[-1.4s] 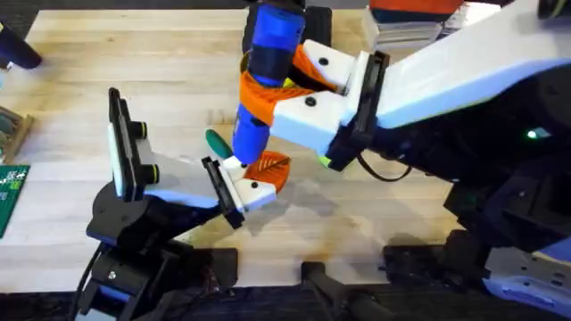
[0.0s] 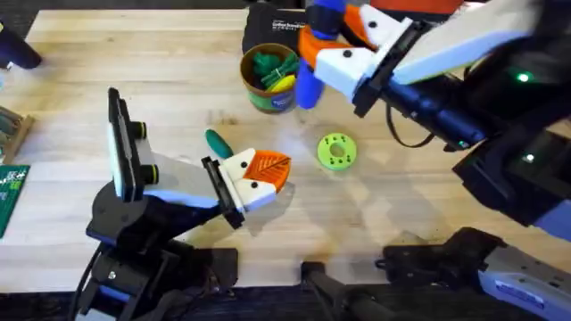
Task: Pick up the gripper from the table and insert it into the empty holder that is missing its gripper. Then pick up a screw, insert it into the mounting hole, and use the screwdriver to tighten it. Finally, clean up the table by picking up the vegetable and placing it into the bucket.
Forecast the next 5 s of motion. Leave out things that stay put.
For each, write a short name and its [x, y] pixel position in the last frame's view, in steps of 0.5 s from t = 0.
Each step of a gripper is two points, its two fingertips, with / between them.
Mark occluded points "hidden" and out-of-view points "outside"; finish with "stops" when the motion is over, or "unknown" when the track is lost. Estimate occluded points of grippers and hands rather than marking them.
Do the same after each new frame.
blue electric screwdriver: [321, 37] [390, 70] [402, 94] stops
left gripper: [290, 158]/[291, 160] [290, 158]/[291, 160] [290, 158]/[291, 160] [290, 158]/[291, 160] [286, 152]/[295, 167] [281, 145]/[300, 174] [276, 138]/[305, 182] [208, 120]/[257, 134] [197, 130]/[245, 128] [200, 146]/[243, 133] [209, 156]/[236, 140]
right gripper: [302, 29]/[334, 8] [374, 78]/[386, 55] [385, 104]/[390, 78] [374, 113]/[405, 72] [363, 124]/[392, 94] [353, 137]/[371, 123] [343, 150]/[350, 153] [344, 136]/[351, 142] [345, 133]/[352, 139] stops

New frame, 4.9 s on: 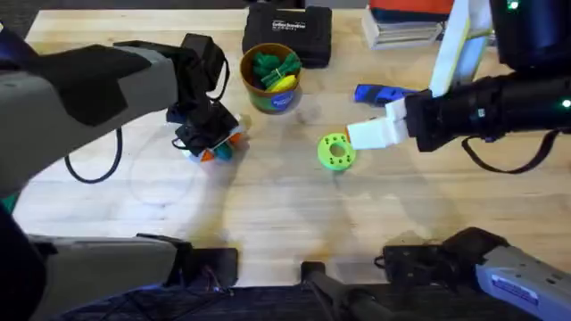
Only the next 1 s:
green toy cucumber: [219, 145] [223, 93] [250, 70]
left gripper: [203, 160]/[241, 136] [212, 101]/[238, 86] [235, 78]/[265, 62]

